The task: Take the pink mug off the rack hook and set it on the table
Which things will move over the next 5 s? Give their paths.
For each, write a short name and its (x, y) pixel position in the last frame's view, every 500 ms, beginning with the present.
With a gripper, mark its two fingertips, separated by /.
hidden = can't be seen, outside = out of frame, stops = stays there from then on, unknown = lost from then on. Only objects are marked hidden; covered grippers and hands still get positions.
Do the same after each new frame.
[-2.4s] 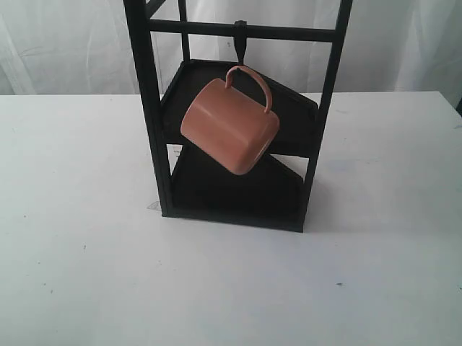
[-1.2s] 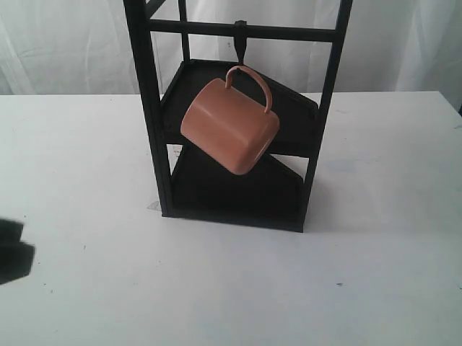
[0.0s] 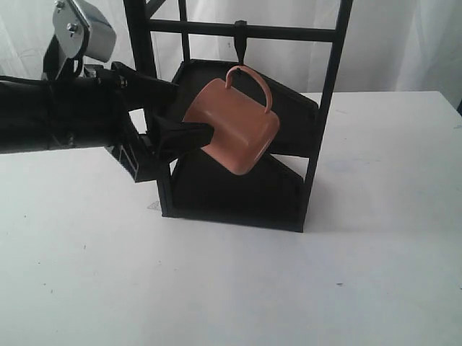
pink mug: (231, 124) (232, 124) (238, 125) (239, 125) (237, 117) (235, 107) (220, 173) (162, 255) (186, 247) (192, 244) (198, 241)
robot's left gripper: (182, 98)/(215, 136) (208, 126)/(235, 162) (227, 136)/(247, 172) (245, 135)/(265, 166) (254, 149)/(258, 155) (254, 131)/(258, 137) (215, 222)/(215, 233) (146, 275)/(146, 288) (179, 268)/(180, 279) (198, 269)/(201, 279) (201, 267)/(204, 276)

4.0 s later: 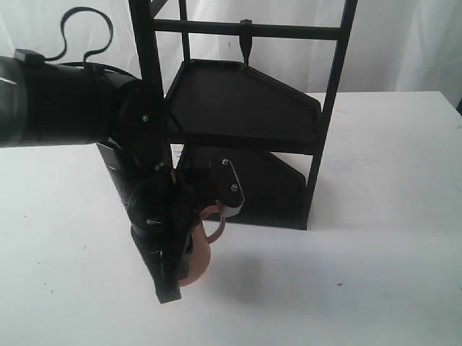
pink mug: (186, 247) (192, 244) (198, 241) (198, 243) (198, 246) (200, 253) (196, 257) stops
robot's left gripper: (179, 268)/(180, 279) (198, 269)/(201, 279) (201, 267)/(204, 276) (199, 269)/(202, 279) (199, 275)/(202, 285) (196, 274)/(201, 293) (194, 265)/(204, 296) (192, 250)/(202, 282) (191, 224)/(202, 257) (219, 203)/(220, 206) (113, 207)/(115, 210)

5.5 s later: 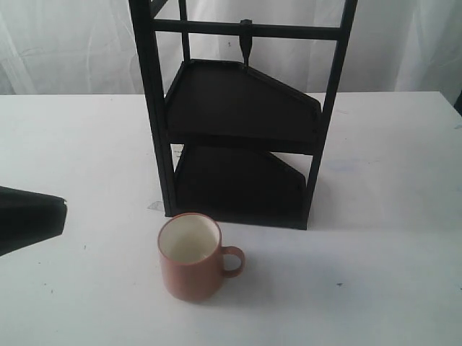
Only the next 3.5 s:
robot's left gripper: (53, 209)/(55, 212) (51, 191)/(53, 195) (12, 196)/(15, 199) outside outside outside outside outside

